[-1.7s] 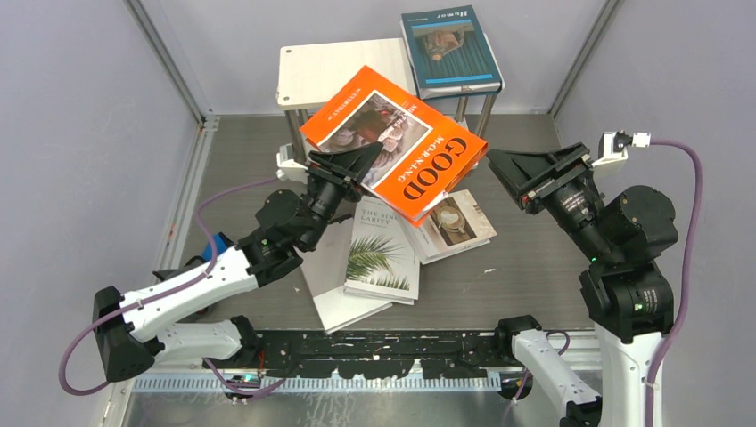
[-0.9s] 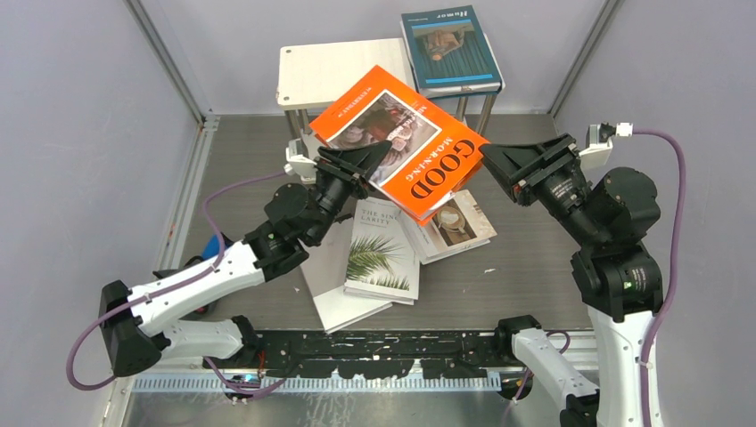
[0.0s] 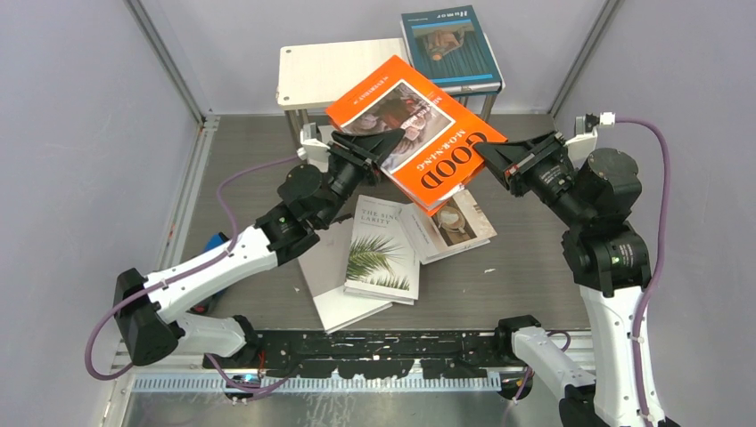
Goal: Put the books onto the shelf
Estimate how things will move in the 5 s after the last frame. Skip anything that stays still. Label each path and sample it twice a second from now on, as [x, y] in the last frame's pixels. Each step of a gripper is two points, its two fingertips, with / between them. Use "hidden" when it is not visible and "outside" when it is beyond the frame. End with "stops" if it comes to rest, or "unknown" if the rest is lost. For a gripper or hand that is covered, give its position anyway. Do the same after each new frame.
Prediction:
orange Good Morning book: [415, 130] [417, 107] [419, 85] [427, 62] [453, 27] [454, 31] [451, 29] [449, 28] [449, 31] stops
robot's left gripper: [404, 139]/[403, 131] [391, 141]/[388, 115] [373, 126]/[370, 99] [344, 111]/[341, 83] [326, 103]/[321, 74] [320, 99]/[315, 70] stops
robot's right gripper: [475, 146]/[475, 146] [475, 141]/[475, 141] [473, 105]/[473, 105] [478, 74]/[478, 75] [493, 51]/[493, 52] [489, 56]/[488, 56] [488, 52]/[488, 52] [483, 52]/[483, 55] [484, 51]/[482, 62] [486, 52]/[484, 65] [488, 57]/[486, 71]

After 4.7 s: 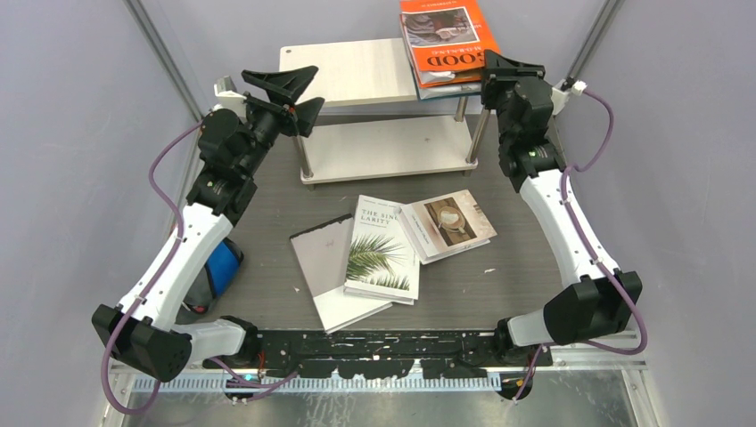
robot's left gripper: [321, 97]/[314, 68] [321, 97]/[314, 68] [328, 121]/[327, 93] [369, 188]/[381, 166] [380, 222]/[397, 205] [384, 231]/[402, 215] [389, 236]/[407, 221] [391, 240]/[409, 225] [393, 239]/[411, 224] [388, 244]/[406, 226] [391, 251]/[408, 230]
robot's right gripper: [487, 53]/[485, 66] [489, 58]/[487, 71] [506, 86]/[506, 100] [482, 206]/[486, 217] [466, 248]/[469, 258] [457, 247]/[460, 257] [455, 241]/[457, 249] [455, 242]/[455, 243] stops

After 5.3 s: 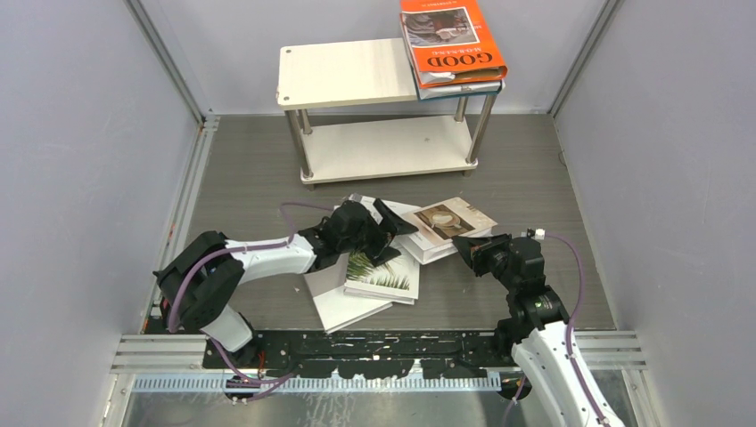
small book with coffee cup cover: [444, 226] [445, 228] [445, 226] [442, 226] [419, 220] [389, 205] [359, 190] [364, 171] [359, 160] [351, 155] [350, 157]
robot's left gripper: [400, 252]/[416, 229] [411, 245]/[421, 222] [420, 241]/[424, 227] [417, 241]/[421, 228] [396, 235]/[400, 223] [362, 224]/[365, 211] [351, 211]/[352, 199] [359, 194]/[359, 183] [357, 182]/[356, 171] [350, 175]/[348, 164] [347, 178]/[345, 166]
robot's right gripper: [453, 239]/[453, 239] [453, 239]/[453, 239] [452, 239]/[452, 239] [453, 240]/[453, 244] [455, 235]/[456, 244] [458, 239]/[460, 248] [460, 237]/[463, 245] [458, 237]/[463, 245] [457, 237]/[462, 245] [447, 214]/[448, 215] [405, 172]/[405, 172]

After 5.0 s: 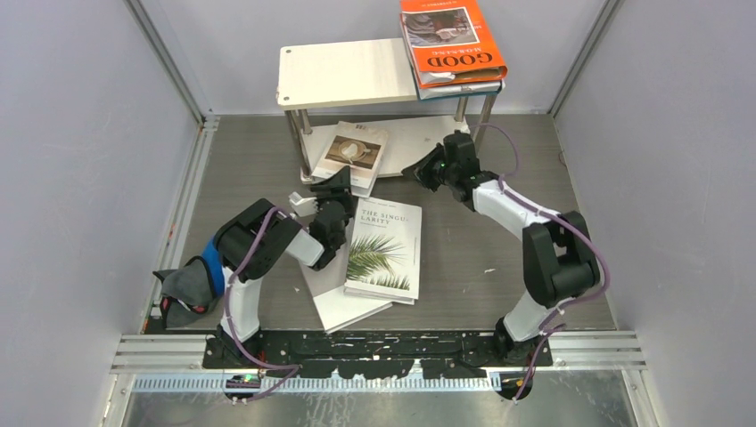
robot's right gripper: [405, 172]/[405, 172] [388, 154]/[388, 154] [385, 160]/[385, 160] [384, 164]/[384, 164] [382, 164]/[382, 164] [377, 155]/[377, 155] [372, 145]/[372, 145] [367, 136]/[367, 136] [364, 132]/[364, 132] [363, 130]/[363, 130] [366, 137]/[366, 137]

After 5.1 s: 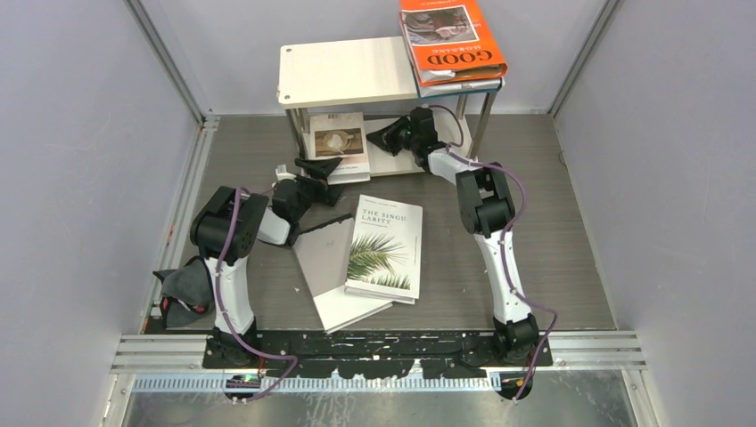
robot's left gripper: [343, 182]/[340, 158] [342, 182]/[340, 159] [340, 189]/[341, 166] [342, 197]/[350, 175] [332, 237]/[346, 216] [334, 265]/[353, 246] [347, 261]/[366, 244] [364, 263]/[383, 248] [372, 265]/[389, 253] [370, 264]/[384, 254] [370, 264]/[381, 255]
robot's right gripper: [366, 138]/[366, 138] [370, 144]/[370, 144] [375, 153]/[376, 153] [383, 159]/[385, 161] [403, 183]/[406, 186] [429, 227]/[432, 230] [432, 243]/[436, 246] [424, 248]/[427, 250] stops

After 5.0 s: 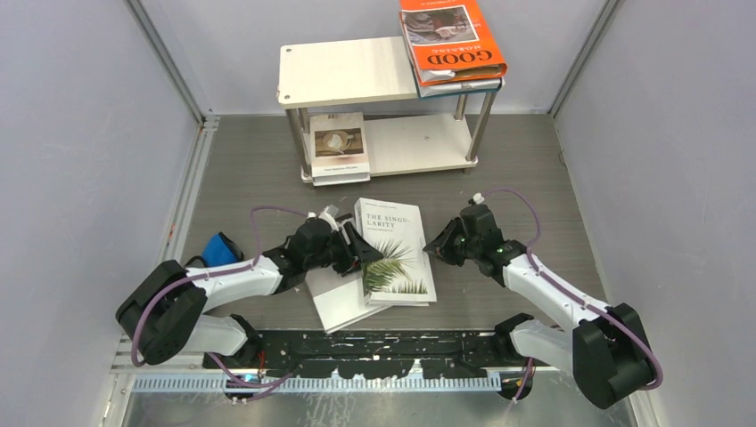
white book with palm leaf cover: [395, 251] [397, 251] [402, 239] [411, 231] [429, 226] [429, 219] [421, 208] [414, 197] stops
robot's left gripper: [370, 264]/[381, 255] [373, 263]/[381, 257] [374, 255]/[381, 250] [392, 242]/[401, 236] [417, 231]/[427, 226] [417, 224]/[428, 219] [405, 210]/[416, 205] [394, 204]/[405, 198] [393, 192]/[403, 186] stops
robot's right gripper: [425, 249]/[428, 251] [433, 248]/[436, 250] [452, 225]/[465, 228] [469, 232]/[489, 233] [489, 230]/[511, 228] [481, 177]/[505, 172] [441, 157]/[464, 146] [422, 206]/[449, 188] [406, 241]/[439, 219] [405, 248]/[440, 225] [412, 232]/[447, 212]

